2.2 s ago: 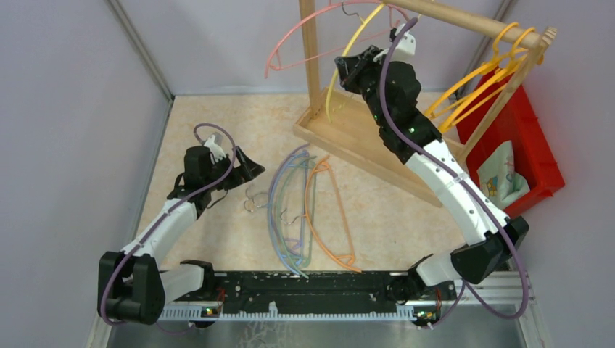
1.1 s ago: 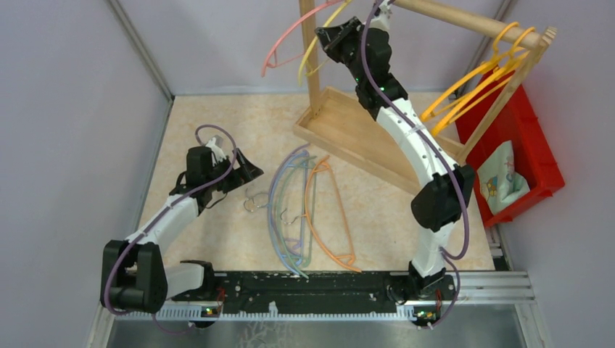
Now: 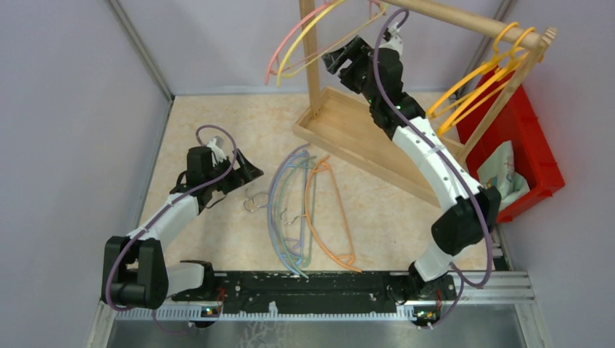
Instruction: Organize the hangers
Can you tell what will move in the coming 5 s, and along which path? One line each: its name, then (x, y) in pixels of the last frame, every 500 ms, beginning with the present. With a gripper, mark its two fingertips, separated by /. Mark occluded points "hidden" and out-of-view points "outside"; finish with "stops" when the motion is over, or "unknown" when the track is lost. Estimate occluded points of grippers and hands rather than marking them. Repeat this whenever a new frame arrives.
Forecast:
pale yellow hanger: (325, 35) (308, 34) (325, 34) (322, 36) (326, 34) (324, 35) (323, 36) (323, 37) (325, 35) stops
orange hanger: (329, 214) (329, 214) (329, 214) (329, 214) (329, 214) (333, 201) (339, 183) (340, 176) (332, 191) (324, 206) (327, 200)
robot's right gripper: (325, 56)/(342, 69) (311, 113)/(333, 114) (317, 224)/(333, 213) (320, 245)/(331, 235) (317, 241)/(323, 236) (322, 236)/(323, 235) (326, 177)/(327, 177) (326, 152)/(327, 152) (312, 192)/(312, 192) (306, 219)/(314, 214) (308, 230)/(316, 225)

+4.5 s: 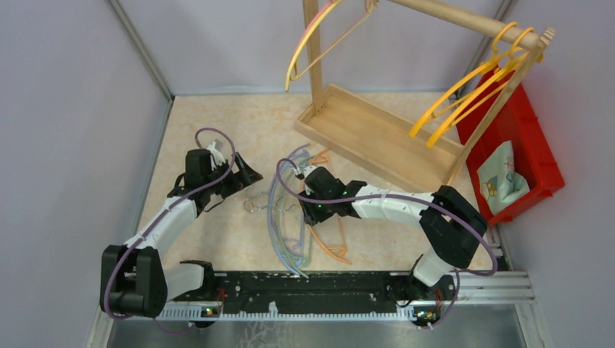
orange hanger: (324, 207) (327, 200) (330, 193) (336, 166) (351, 100) (347, 51) (332, 30) (336, 33) stops
robot's left gripper: (243, 186)/(261, 176) (243, 191)/(261, 181) (241, 192)/(259, 182) (242, 192)/(260, 182) (243, 187)/(260, 178) (241, 184)/(259, 175) (239, 184)/(257, 175) (237, 185)/(256, 176) (237, 185)/(256, 176) (238, 183)/(256, 173) (220, 175)/(238, 162)
robot's right gripper: (306, 220)/(314, 215) (308, 230)/(316, 225) (315, 226)/(315, 226) (322, 180)/(323, 180) (330, 110)/(330, 110) (333, 44)/(333, 45) (321, 27)/(321, 27) (323, 24)/(327, 29) (327, 43)/(345, 58) (311, 141)/(337, 137) (289, 221)/(306, 207)

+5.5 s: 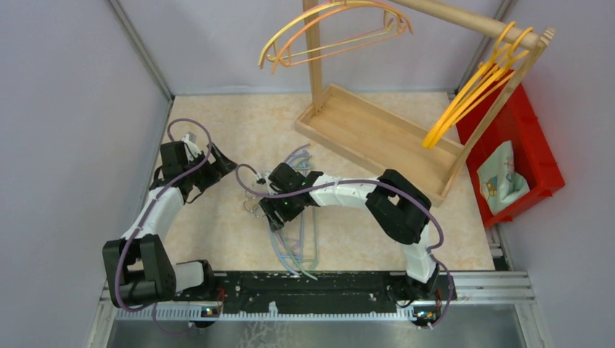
orange hanger: (340, 35) (340, 34) (338, 35) (338, 36) (338, 39) (338, 42) (348, 42) (351, 42) (352, 42) (348, 42) (345, 42)
green hanger: (299, 217) (308, 204) (332, 172) (350, 130) (357, 117) (364, 105) (372, 112) (375, 106) (372, 82) (374, 65) (373, 50)
robot's right gripper: (272, 230)/(284, 220) (275, 228)/(276, 228) (307, 187)/(308, 186) (328, 98)/(329, 98) (333, 63)/(334, 63) (343, 80)/(344, 80) (358, 99)/(358, 99) (362, 90)/(363, 90) (360, 58)/(361, 58) (365, 40)/(366, 40) (374, 23)/(374, 24)

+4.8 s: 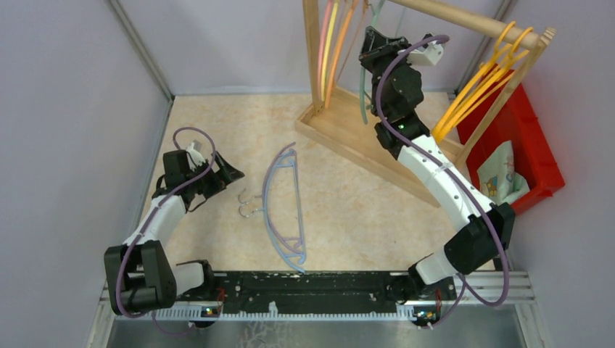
orange hanger: (346, 42) (341, 41) (333, 39) (327, 36) stops
green hanger: (375, 54) (363, 43) (347, 35) (343, 35) (350, 39) (349, 41) (346, 41) stops
blue hanger: (283, 211) (283, 211) (283, 211) (283, 211) (283, 211) (283, 211) (283, 211) (283, 211) (286, 209) (289, 205) (293, 200)
robot's left gripper: (226, 185)/(243, 174) (227, 187)/(243, 175) (224, 185)/(240, 173) (222, 185)/(238, 173) (222, 184)/(238, 172) (223, 183)/(239, 171) (224, 184)/(240, 172) (221, 185)/(236, 172) (217, 183)/(234, 170) stops
robot's right gripper: (371, 28)/(372, 29) (368, 19)/(369, 20) (344, 13)/(345, 14) (339, 15)/(344, 21) (346, 30)/(359, 44) (342, 49)/(370, 58) (272, 127)/(297, 110) (277, 218)/(288, 204) (268, 240)/(278, 228) (271, 231)/(278, 224) (286, 223)/(289, 220)

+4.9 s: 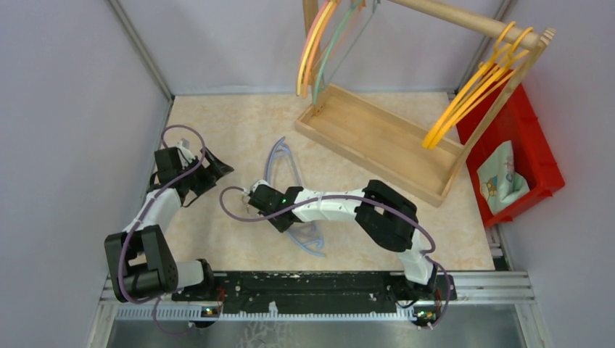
blue hanger: (291, 202) (301, 196) (303, 195) (303, 194) (304, 193) (308, 192) (311, 190) (320, 176) (352, 150) (368, 101) (367, 57)
robot's right gripper: (283, 224)/(285, 221) (292, 214)/(302, 204) (291, 214)/(297, 209) (291, 213)/(293, 212) (299, 211)/(300, 211) (298, 211)/(307, 204) (300, 207)/(301, 206) (303, 188)/(303, 187) (335, 161)/(336, 161) (346, 88)/(347, 89) (360, 43)/(361, 43)

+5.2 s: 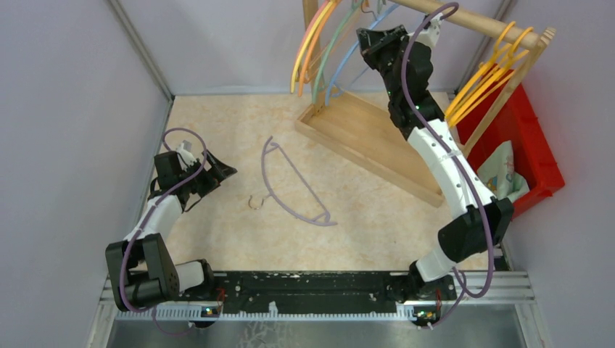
pale yellow hanger: (319, 33) (322, 31) (326, 29) (329, 28) (328, 30) (324, 31) (327, 33) (338, 35) stops
orange hanger: (329, 35) (331, 33) (334, 31) (336, 30) (336, 32) (336, 33) (334, 36) (344, 36) stops
green hanger: (346, 40) (348, 38) (350, 36) (352, 35) (347, 37) (352, 39) (349, 41) (358, 41) (359, 41) (358, 41) (364, 41)
blue hanger: (364, 45) (368, 46) (372, 47) (373, 47) (386, 54) (384, 51) (378, 55) (383, 51) (382, 53) (383, 51) (390, 54)
pink hanger: (318, 32) (322, 30) (325, 29) (329, 28) (328, 29) (323, 30) (324, 32) (333, 34) stops
robot's right gripper: (360, 31)/(361, 32) (360, 16)/(360, 17) (367, 17)/(367, 18) (376, 25)/(380, 42) (373, 45)/(386, 59) (301, 115)/(325, 106) (273, 203)/(285, 188) (276, 217)/(286, 204) (280, 211)/(288, 201) (286, 201)/(286, 201) (284, 194)/(284, 193)

